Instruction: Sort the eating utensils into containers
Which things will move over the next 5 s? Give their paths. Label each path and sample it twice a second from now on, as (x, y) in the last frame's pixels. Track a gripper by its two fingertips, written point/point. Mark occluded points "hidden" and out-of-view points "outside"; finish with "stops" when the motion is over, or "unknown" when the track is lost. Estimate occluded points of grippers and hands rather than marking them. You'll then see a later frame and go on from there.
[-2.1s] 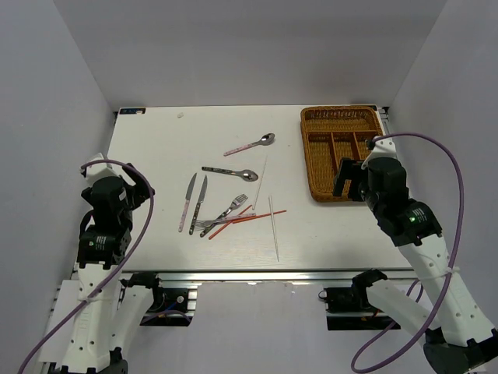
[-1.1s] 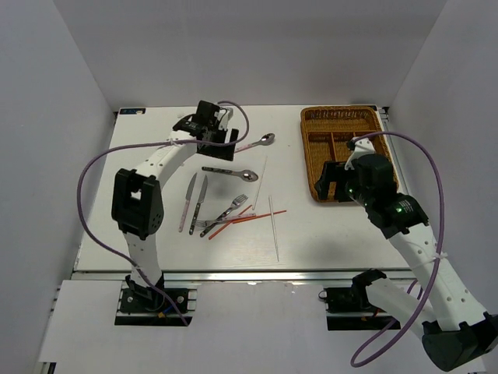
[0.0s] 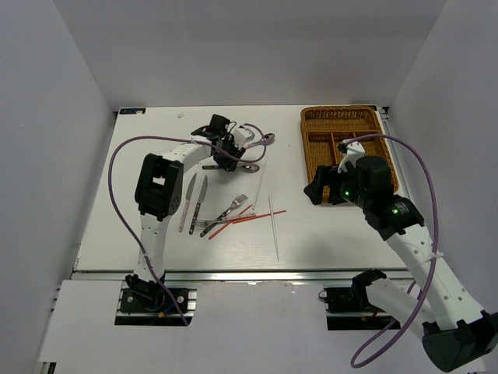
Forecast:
dark-handled spoon: (232, 168) (233, 165) (234, 164) (246, 149) (291, 146) (325, 155) (323, 163) stops
robot's left gripper: (229, 164)/(234, 170) (232, 164)/(235, 167) (234, 162)/(236, 164) (242, 151)/(245, 153) (301, 135)/(303, 135) (321, 152)/(324, 152) (310, 153)/(331, 149) (254, 105)/(273, 120) (245, 144)/(254, 158) (241, 145)/(249, 156) (246, 147)/(250, 151)
robot's right gripper: (305, 189)/(328, 184) (305, 189)/(328, 184) (305, 189)/(328, 184) (311, 184)/(335, 182) (329, 170)/(355, 172) (337, 174)/(364, 177) (338, 174)/(366, 177) (330, 181)/(356, 180) (322, 185)/(347, 181) (315, 185)/(339, 181) (314, 184)/(338, 180)

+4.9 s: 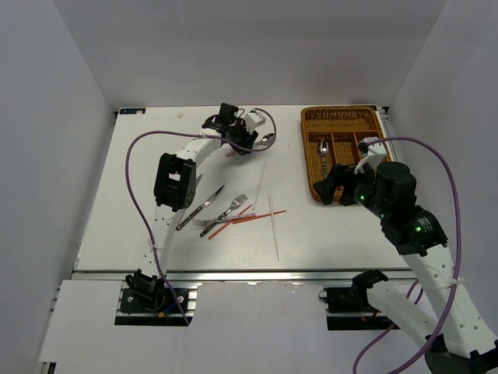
pink-handled spoon: (251, 146) (246, 141) (258, 116) (298, 131) (318, 156) (320, 164) stops
robot's left gripper: (244, 145)/(250, 152) (246, 146)/(247, 147) (242, 115)/(244, 114) (323, 149)/(325, 149) (315, 158)/(321, 155) (293, 155)/(315, 148) (150, 160)/(175, 144) (144, 199)/(172, 190) (151, 198)/(179, 192) stops
robot's right gripper: (314, 184)/(338, 180) (313, 184)/(337, 180) (317, 181)/(341, 178) (329, 175)/(354, 174) (330, 181)/(355, 179) (325, 181)/(350, 180) (284, 209)/(307, 207) (270, 203)/(283, 201) (267, 201)/(275, 200) (269, 205)/(272, 205) (271, 201)/(271, 201)

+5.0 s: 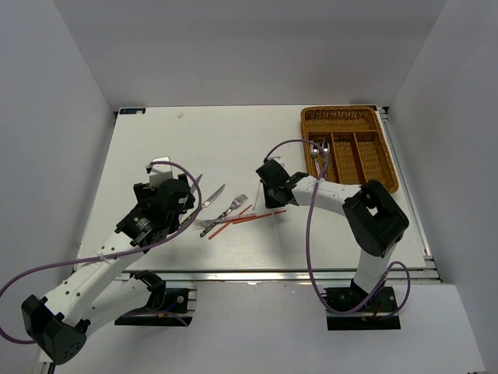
white chopstick: (275, 227) (317, 171) (350, 157) (347, 168) stops
white chopstick: (260, 183) (260, 183) (260, 183) (260, 183) (260, 183) (260, 183) (260, 183) (268, 177) (324, 155) (350, 154) (352, 159)
robot's right gripper: (270, 204)/(271, 204) (317, 145)/(318, 145) (351, 132)/(351, 132) (342, 138)/(354, 137) (326, 145)/(330, 145) (257, 173)/(276, 171) (257, 188)/(264, 188) (265, 185)/(265, 185) (320, 140)/(320, 140) (351, 158)/(351, 158) (348, 166)/(348, 166)

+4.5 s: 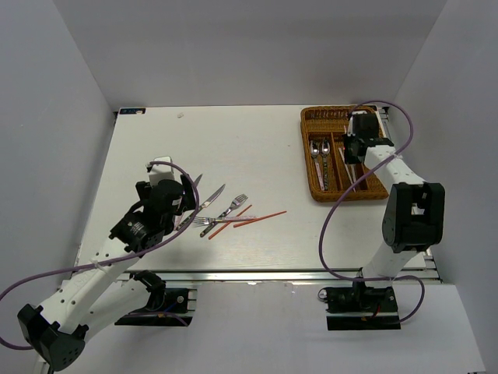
white chopstick: (347, 170) (348, 167) (348, 164) (349, 159) (352, 158) (342, 157) (342, 156) (342, 156) (342, 157) stops
white chopstick: (350, 153) (352, 159) (354, 165) (355, 168) stops
robot's right gripper: (351, 159)/(351, 159) (348, 165)/(348, 165) (352, 164)/(352, 164) (354, 156)/(354, 156) (356, 161)/(356, 161) (343, 163)/(347, 162) (355, 162)/(362, 162) (358, 166)/(361, 165) (344, 159)/(351, 159) (343, 160)/(343, 160) (345, 164)/(346, 164)

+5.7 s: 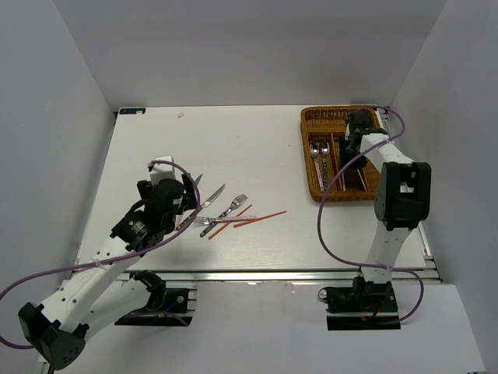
robot's right gripper: (343, 169)/(353, 168) (354, 162)/(358, 161) (355, 168)/(359, 167) (352, 168)/(352, 168) (346, 165)/(353, 165) (298, 145)/(324, 143) (251, 208)/(267, 194) (258, 220)/(263, 208) (259, 222)/(260, 217) (256, 227)/(256, 226) (257, 232)/(257, 232)

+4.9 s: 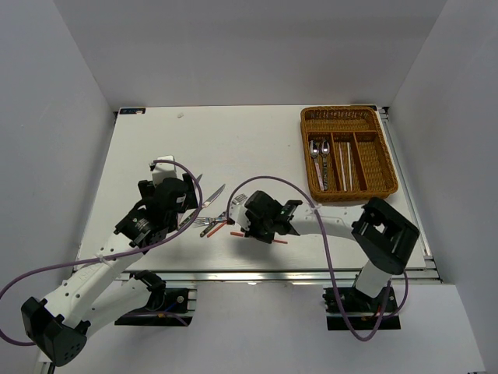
orange chopstick: (258, 238) (271, 194) (327, 163) (340, 165) stops
pink-handled fork: (223, 220) (223, 220) (223, 220) (223, 220) (223, 220) (223, 220) (223, 220) (226, 216) (234, 207) (314, 167) (380, 134)
robot's right gripper: (257, 236)/(257, 236) (271, 192)/(271, 192) (342, 146)/(342, 146) (340, 158)/(356, 157) (254, 182)/(269, 166) (240, 218)/(242, 209) (237, 219)/(237, 215) (233, 218)/(233, 218) (237, 207)/(238, 206) (361, 143)/(362, 143) (378, 154)/(380, 154)

